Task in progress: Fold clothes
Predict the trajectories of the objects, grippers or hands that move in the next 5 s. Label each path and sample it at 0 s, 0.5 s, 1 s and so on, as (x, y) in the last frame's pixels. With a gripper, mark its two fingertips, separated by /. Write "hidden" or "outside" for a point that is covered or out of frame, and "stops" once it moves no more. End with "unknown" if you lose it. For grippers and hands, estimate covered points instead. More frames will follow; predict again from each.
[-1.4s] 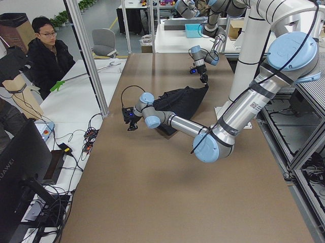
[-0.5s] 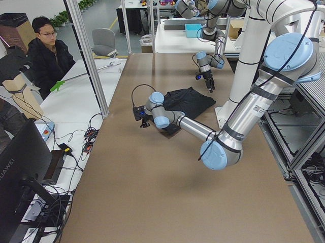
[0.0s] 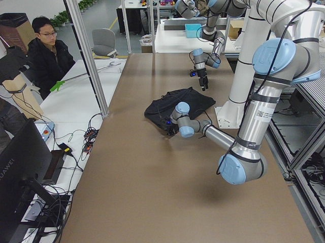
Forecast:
black shirt: (179, 108) (179, 108) (179, 108) (179, 108) (172, 110) (164, 113) (162, 114) stops
left gripper: (169, 135)/(167, 134) (169, 135)/(168, 133) (170, 135)/(168, 133) (171, 135)/(169, 133) (152, 129)/(151, 127) (131, 122)/(131, 120) (124, 120)/(125, 118) (123, 119)/(124, 117) (124, 124)/(125, 122) (126, 130)/(127, 128) (127, 133)/(128, 130)
right gripper: (203, 91)/(207, 90) (203, 91)/(207, 89) (202, 91)/(207, 89) (202, 91)/(207, 89) (199, 91)/(203, 90) (194, 92)/(199, 91) (191, 93)/(196, 92) (189, 94)/(193, 93) (187, 98)/(191, 97) (186, 102)/(190, 102) (187, 104)/(190, 104)

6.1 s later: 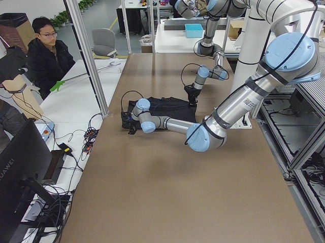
black shirt: (160, 114) (160, 114) (162, 114) (165, 112) (168, 111) stops
right gripper: (191, 106)/(194, 106) (188, 102)/(192, 102) (188, 100)/(191, 100) (188, 99)/(191, 98) (187, 98)/(190, 97) (181, 98)/(184, 97) (175, 98)/(178, 98) (169, 98)/(172, 98) (165, 98)/(168, 97) (161, 97)/(164, 97) (158, 96)/(161, 96)

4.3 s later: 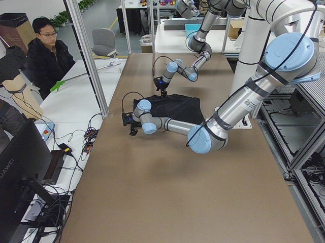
left gripper: (129, 135)/(130, 133) (130, 135)/(130, 133) (130, 134)/(131, 132) (131, 134)/(131, 132) (132, 132)/(133, 130) (134, 130)/(135, 128) (137, 129)/(138, 127) (140, 128)/(141, 126) (141, 128)/(141, 126) (141, 128)/(142, 126) (145, 128)/(145, 126)
right gripper: (162, 97)/(165, 97) (159, 96)/(162, 96) (157, 96)/(159, 95) (156, 95)/(158, 94) (168, 95)/(169, 95) (179, 96)/(181, 95) (187, 98)/(189, 97) (193, 100)/(195, 100) (193, 99)/(196, 99) (194, 98)/(196, 98) (196, 96)/(198, 96)

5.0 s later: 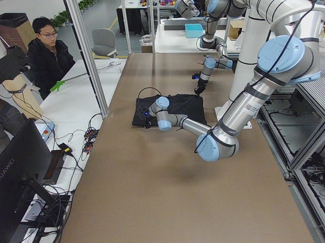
black shirt: (170, 111) (171, 111) (172, 110) (172, 110) (172, 110) (172, 110) (168, 110) (163, 110) (158, 110) (155, 110) (153, 111)
left gripper: (145, 128)/(145, 126) (173, 128)/(172, 126) (201, 128)/(200, 126) (205, 127)/(205, 124) (206, 125)/(206, 123) (207, 123)/(207, 121) (192, 118)/(192, 117) (172, 112)/(173, 111) (153, 108)/(154, 107) (141, 115)/(141, 113) (130, 125)/(130, 123)
right gripper: (196, 96)/(198, 96) (198, 96)/(200, 96) (200, 97)/(202, 97) (200, 97)/(202, 97) (200, 97)/(202, 97) (200, 97)/(202, 97) (189, 93)/(191, 93) (174, 89)/(176, 89) (159, 85)/(161, 85) (147, 88)/(150, 87) (138, 88)/(141, 87)

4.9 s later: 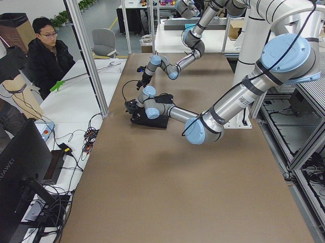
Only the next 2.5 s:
left gripper: (131, 121)/(131, 118) (128, 141)/(128, 139) (125, 162)/(124, 160) (123, 182)/(121, 180) (125, 215)/(122, 212) (126, 233)/(123, 230)
right gripper: (137, 90)/(141, 89) (140, 80)/(144, 79) (143, 71)/(147, 70) (146, 61)/(149, 60) (152, 49)/(155, 48) (154, 43)/(157, 42)

